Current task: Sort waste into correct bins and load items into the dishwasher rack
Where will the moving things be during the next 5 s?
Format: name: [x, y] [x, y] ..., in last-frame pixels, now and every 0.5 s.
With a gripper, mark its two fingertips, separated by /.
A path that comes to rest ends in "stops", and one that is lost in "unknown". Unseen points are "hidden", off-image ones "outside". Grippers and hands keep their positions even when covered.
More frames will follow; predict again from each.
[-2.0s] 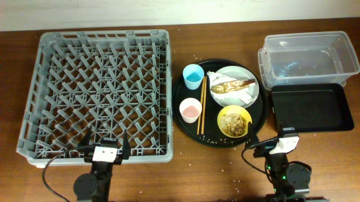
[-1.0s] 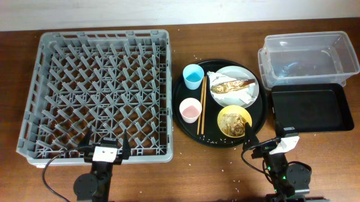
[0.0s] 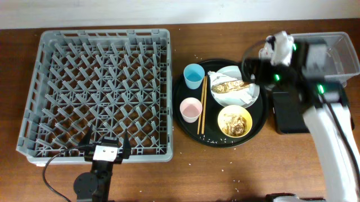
gold foil wrapper: [232, 86] [232, 88] [244, 85] [296, 62] [300, 63] stops
crumpled white napkin: [230, 88] [230, 87] [241, 81] [292, 60] [294, 62] stops
yellow bowl: [235, 121] [235, 121] [235, 121] [235, 121] [235, 121] [236, 122] [249, 117] [299, 94] [306, 94] [307, 95] [253, 104]
food scraps: [233, 125] [233, 125] [233, 125] [234, 125] [235, 125] [236, 125] [249, 122] [302, 104] [302, 117] stops
robot's right gripper: [238, 64]/[265, 64] [230, 77]/[242, 92] [255, 61]/[255, 62] [297, 39]/[318, 56] [212, 106]/[228, 106] [212, 126]/[220, 125] [223, 113]/[223, 113] [299, 87]/[299, 88] [317, 87]/[317, 87] [331, 88]/[331, 88] [234, 105]/[234, 105]

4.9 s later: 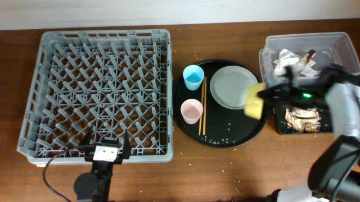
yellow bowl: [255, 101] [243, 114] [236, 122] stops
pink cup: [192, 111] [192, 111] [197, 104] [211, 85] [205, 71] [186, 65] [156, 71] [137, 46] [134, 52] [145, 91] [152, 117]
robot's left gripper: [92, 127]/[123, 130] [92, 127]/[123, 130] [92, 127]/[123, 130] [93, 126]/[125, 128] [123, 96]/[141, 93] [150, 86]/[146, 71] [162, 76]/[159, 65] [153, 69]/[152, 66] [132, 68]/[143, 60] [142, 119]/[158, 120] [147, 88]/[169, 86]
robot's right gripper: [258, 95]/[258, 95] [224, 120]/[224, 120] [200, 101]/[211, 102] [219, 97]/[219, 97] [213, 68]/[213, 68] [195, 63]/[195, 63] [164, 69]/[164, 69] [183, 53]/[194, 56] [227, 63]/[250, 60] [232, 67]/[257, 65] [214, 66]/[232, 66]

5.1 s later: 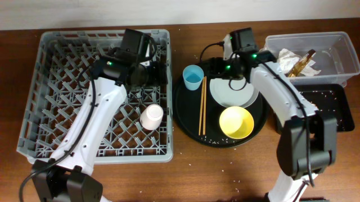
yellow bowl: [236, 122] [236, 122] [236, 122] [236, 122] [236, 122] [236, 122] [236, 122] [208, 93] [138, 18] [142, 39] [152, 55]
blue cup: [193, 76] [204, 61] [188, 56] [169, 70] [161, 77] [156, 83] [156, 83] [156, 83] [156, 83] [156, 83] hidden
robot's left gripper: [144, 82]/[166, 78] [148, 79]/[170, 71] [182, 65]/[187, 62] [178, 65]/[183, 61] [147, 81]/[163, 80] [147, 57]/[171, 55] [209, 99]/[226, 104] [220, 116]/[225, 118] [130, 24]/[130, 24] [132, 44]/[132, 44] [158, 45]/[173, 49]
robot's right gripper: [208, 70]/[225, 71] [213, 64]/[213, 64] [192, 56]/[192, 56] [200, 56]/[211, 59] [228, 71]/[244, 74] [240, 68]/[255, 72] [264, 70]/[282, 75] [305, 60]/[321, 71] [301, 56]/[326, 73] stops

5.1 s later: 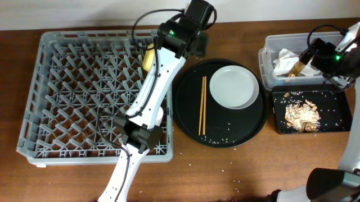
pale grey plate: [235, 87] [235, 87] [236, 91] hidden hidden hidden hidden [127, 52] stops
wooden chopstick: [201, 106] [201, 106] [201, 106] [201, 105] [201, 105] [201, 105] [199, 105] [197, 104] [184, 84] [156, 88] [129, 117]
robot's left gripper: [177, 40]/[197, 44] [208, 86]/[219, 87] [214, 88]/[214, 88] [111, 12]/[111, 12] [117, 34]/[127, 39] [159, 39]/[177, 44] [193, 92]/[208, 95] [190, 100]/[203, 102] [199, 89]/[199, 89] [144, 69]/[144, 69] [127, 98]/[139, 99]

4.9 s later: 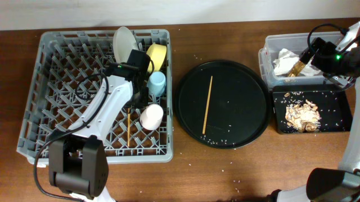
wooden chopstick: [208, 105] [208, 105] [208, 105] [204, 82] [136, 107] [133, 112] [136, 107] [138, 109] stops
robot's left gripper: [126, 104]/[135, 105] [200, 86]/[212, 90] [205, 100]/[213, 103] [208, 82]/[208, 82] [136, 96]/[136, 96] [133, 115]/[133, 115] [131, 99]/[132, 99] [130, 73]/[160, 73] [131, 73]/[161, 73] [131, 72]/[161, 72] [123, 70]/[154, 72]
robot's right gripper: [301, 55]/[327, 73] [301, 55]/[327, 73] [301, 55]/[327, 73] [301, 55]/[327, 73] [301, 55]/[327, 72] [301, 55]/[327, 72] [301, 55]/[327, 72] [301, 55]/[327, 72] [260, 73]/[293, 72] [249, 123]/[276, 121] [249, 123]/[276, 121]

